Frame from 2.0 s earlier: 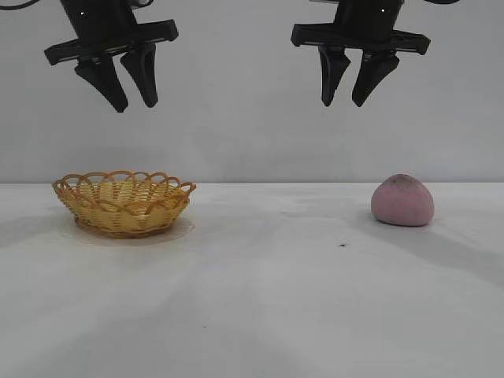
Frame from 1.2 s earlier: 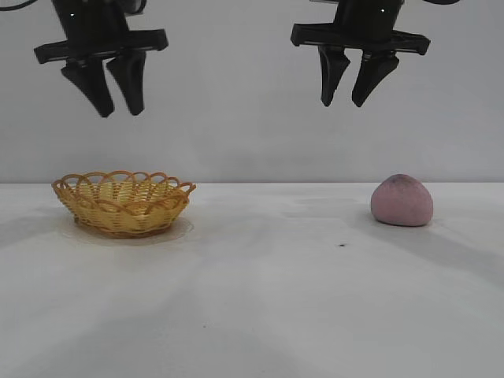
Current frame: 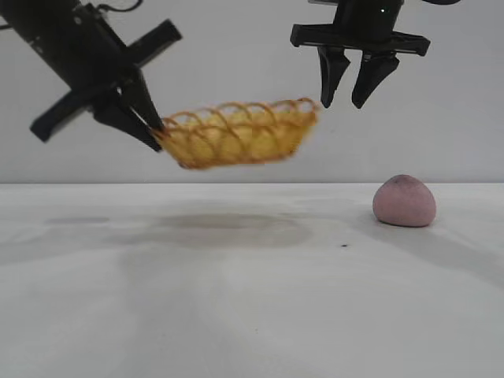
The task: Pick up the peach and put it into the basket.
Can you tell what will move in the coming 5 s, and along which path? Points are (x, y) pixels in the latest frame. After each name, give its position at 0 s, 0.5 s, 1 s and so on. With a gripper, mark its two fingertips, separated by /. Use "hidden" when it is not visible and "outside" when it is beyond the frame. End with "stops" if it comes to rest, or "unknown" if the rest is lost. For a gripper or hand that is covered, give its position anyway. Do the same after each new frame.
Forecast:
yellow wicker basket: (235, 135) (255, 210) (254, 219) stops
pink peach: (402, 202) (402, 202) (402, 202) (402, 202) (402, 202) (402, 202) (402, 202) (402, 202) (402, 202) (374, 163) (310, 134)
left gripper: (157, 150)/(163, 130) (169, 223)/(176, 205) (146, 196)/(197, 159) (24, 167)/(39, 159) outside outside outside outside outside outside outside
right gripper: (326, 107)/(358, 108) (328, 109)/(361, 109) (328, 109)/(360, 109) (328, 109)/(360, 109) (329, 110)/(361, 110) (330, 111)/(362, 111) (333, 113)/(366, 114) (341, 117)/(374, 116) (371, 129)/(402, 124) (361, 151)/(383, 144) (304, 119)/(320, 111)

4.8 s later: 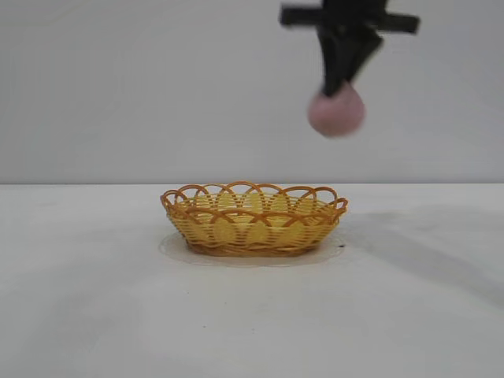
pink peach: (336, 110) (270, 170) (240, 202) (237, 208) stops
right gripper: (330, 95)/(345, 87) (266, 156)/(282, 147) (227, 178)/(271, 178) (291, 139)/(351, 143) (385, 130)/(447, 132) (458, 125)/(501, 123) (496, 91)/(502, 88) outside outside outside outside

